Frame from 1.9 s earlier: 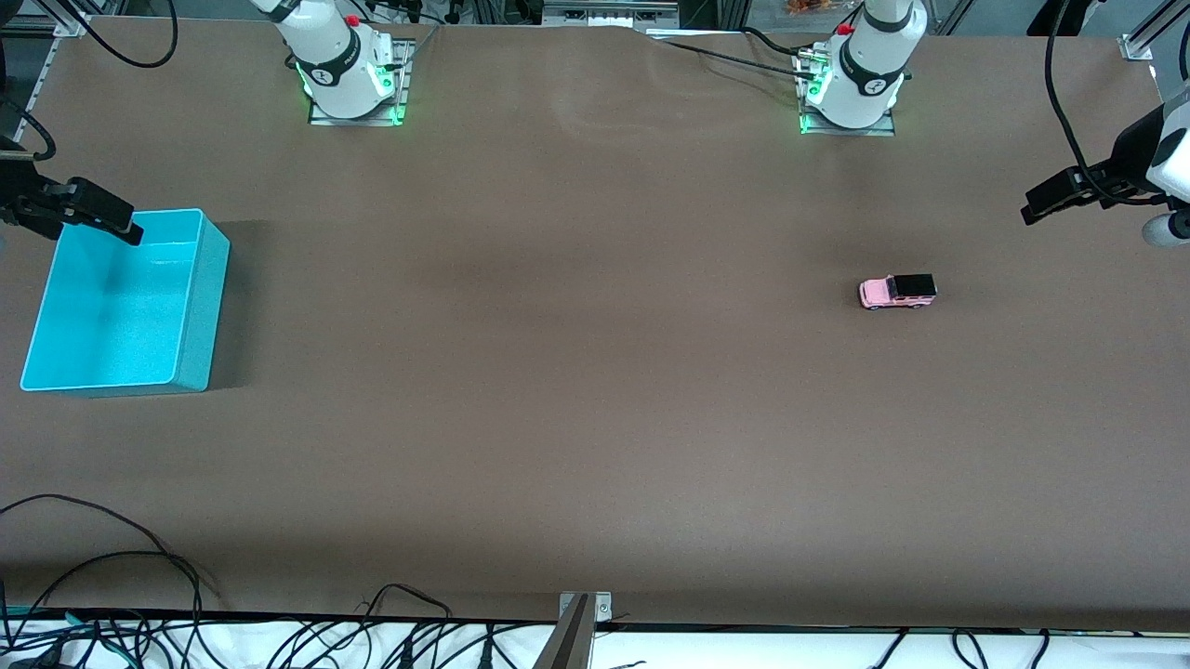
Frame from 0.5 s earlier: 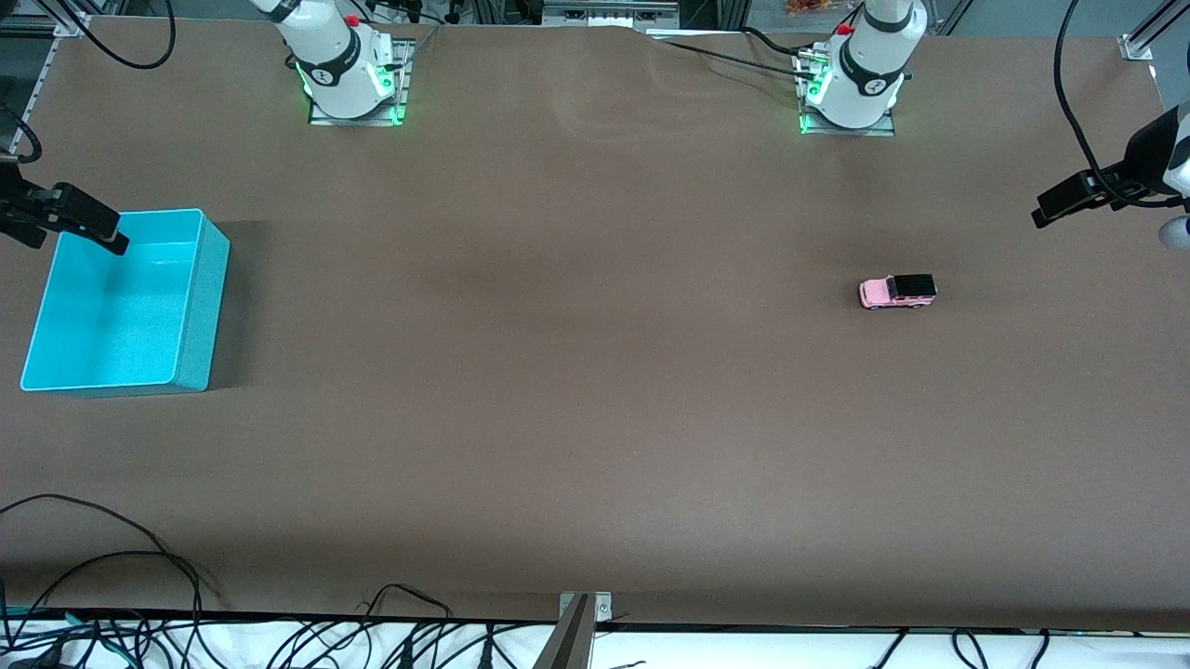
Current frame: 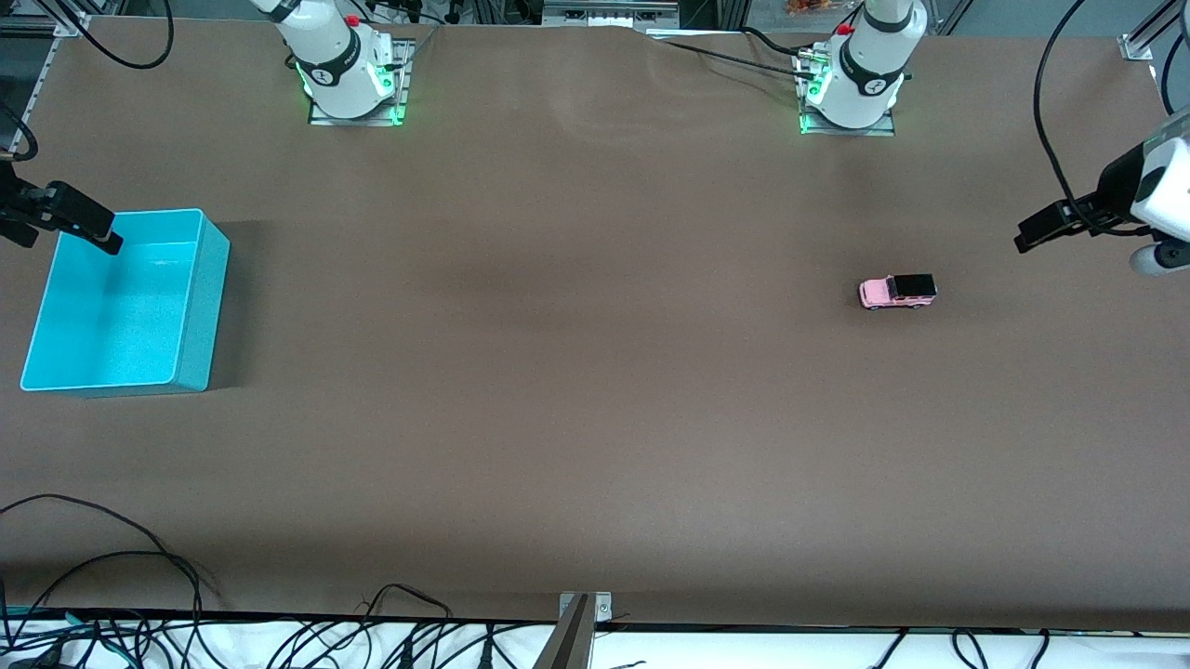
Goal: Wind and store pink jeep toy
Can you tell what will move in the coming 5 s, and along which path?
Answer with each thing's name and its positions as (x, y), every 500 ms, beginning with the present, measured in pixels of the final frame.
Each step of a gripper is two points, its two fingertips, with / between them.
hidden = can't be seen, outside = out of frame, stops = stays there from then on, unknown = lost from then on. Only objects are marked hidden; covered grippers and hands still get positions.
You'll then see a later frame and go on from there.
robot's left gripper: (1020, 244)/(1085, 229) (1019, 252)/(1084, 238) (990, 263)/(1051, 255) (953, 282)/(1008, 275) (924, 281)/(976, 277) (910, 263)/(959, 278) (910, 257)/(947, 292) (907, 271)/(929, 313) (902, 277)/(920, 319) (905, 291)/(913, 315) (899, 293)/(905, 318)
robot's right gripper: (37, 241)/(115, 247) (37, 241)/(114, 247) (37, 241)/(114, 247) (36, 241)/(114, 247) (36, 241)/(114, 247) (30, 240)/(109, 247) (27, 241)/(107, 248) (29, 242)/(109, 250) (50, 255)/(127, 263) stops

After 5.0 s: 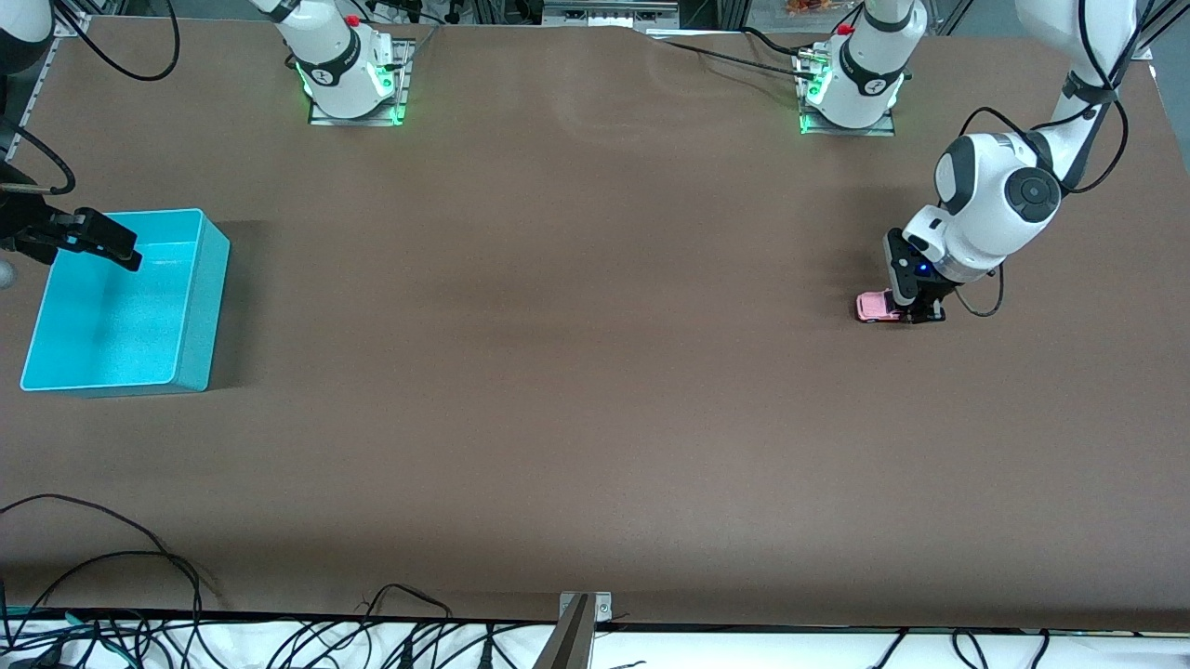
pink toy jeep: (894, 305) (891, 301) (908, 301) (930, 300) (963, 296) (993, 294) (997, 294) (990, 294) (958, 295) (876, 298) (755, 302)
robot's left gripper: (898, 293)/(904, 317) (896, 290)/(901, 314) (911, 290)/(918, 314) (936, 287)/(944, 311) (969, 284)/(975, 308) (1000, 282)/(1007, 305) (1002, 282)/(1010, 305) (995, 271)/(1006, 311) (999, 274)/(1011, 316) stops

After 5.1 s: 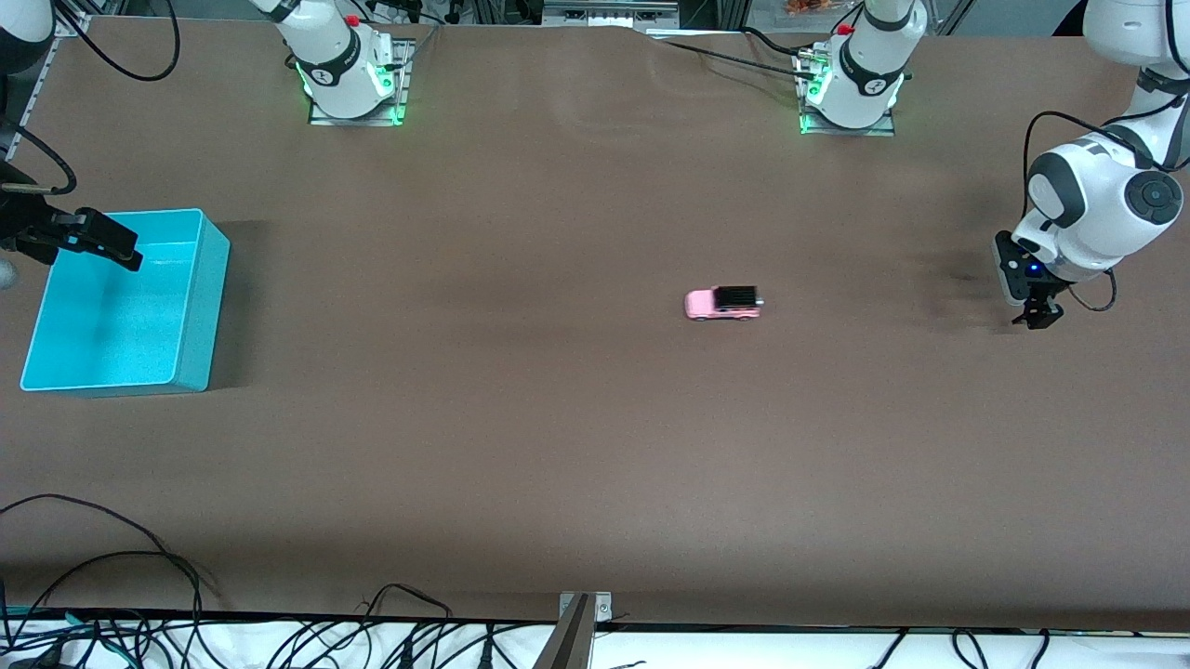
pink toy jeep: (723, 303) (571, 305) (426, 307) (311, 307) (265, 307) (253, 307) stops
robot's left gripper: (1005, 278)/(1018, 321) (1025, 283)/(1042, 327) (1045, 289)/(1066, 333) (1070, 280)/(1100, 326) (1086, 269)/(1135, 315) (1082, 245)/(1142, 291) (1061, 217)/(1132, 247) (1043, 172)/(1122, 184) (1012, 162)/(1094, 165) (1009, 174)/(1091, 178) (1016, 177)/(1097, 181)
robot's right gripper: (57, 258)/(134, 264) (57, 258)/(134, 264) (58, 258)/(134, 264) (58, 258)/(134, 263) (67, 259)/(144, 263) (76, 262)/(150, 269) (134, 264)/(191, 295) (184, 268)/(225, 309) (221, 265)/(237, 310) (240, 283)/(242, 327) (251, 286)/(250, 329)

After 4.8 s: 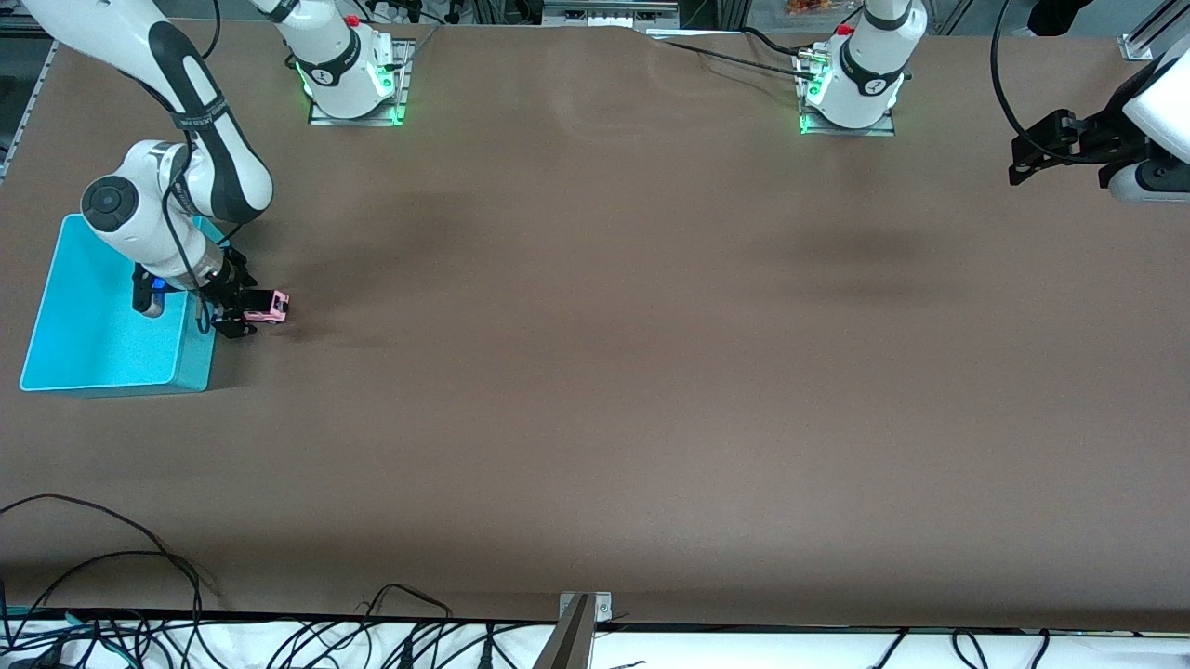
pink toy jeep: (253, 307) (253, 310) (258, 318) (190, 322) (149, 320) (127, 314) stops
robot's right gripper: (250, 287)/(250, 330) (255, 296)/(254, 324) (259, 305)/(258, 330) (201, 313)/(200, 342) (98, 289)/(99, 318) (124, 300)/(126, 326) (136, 299)/(136, 326) (134, 290)/(135, 337) (101, 275)/(108, 327) (61, 256)/(83, 313) (32, 252)/(72, 298)

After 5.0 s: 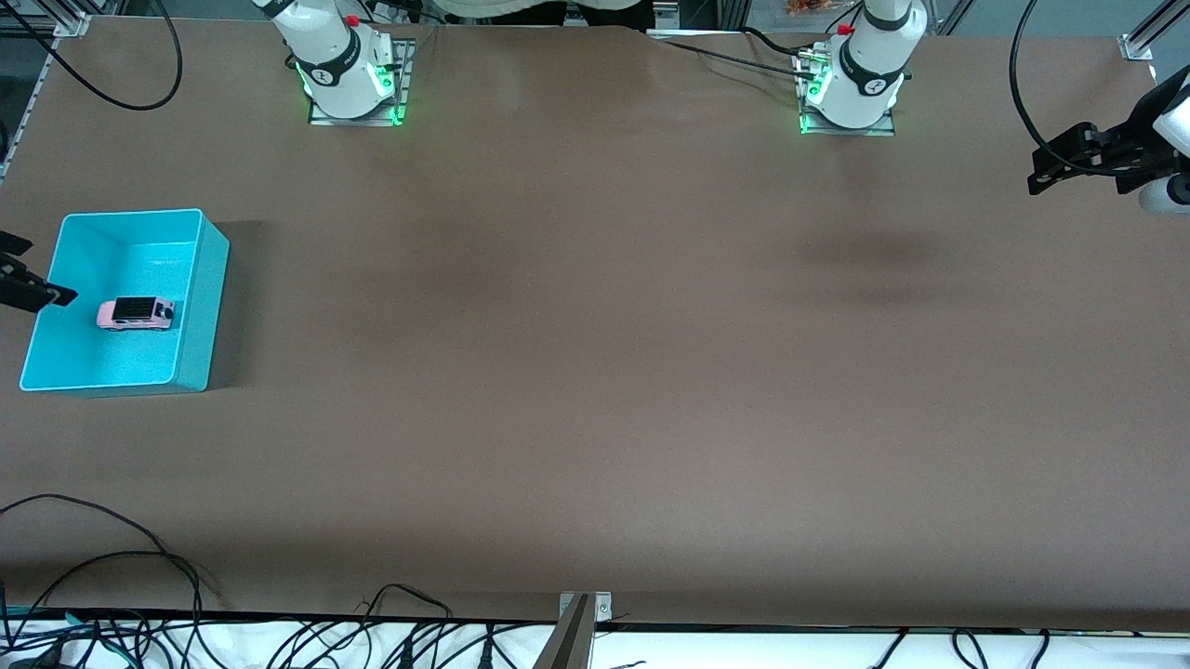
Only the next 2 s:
robot's right gripper: (30, 250)/(71, 296) (94, 249)/(156, 272) (23, 186)/(93, 200) (65, 194)/(138, 198) (91, 203)/(164, 204)

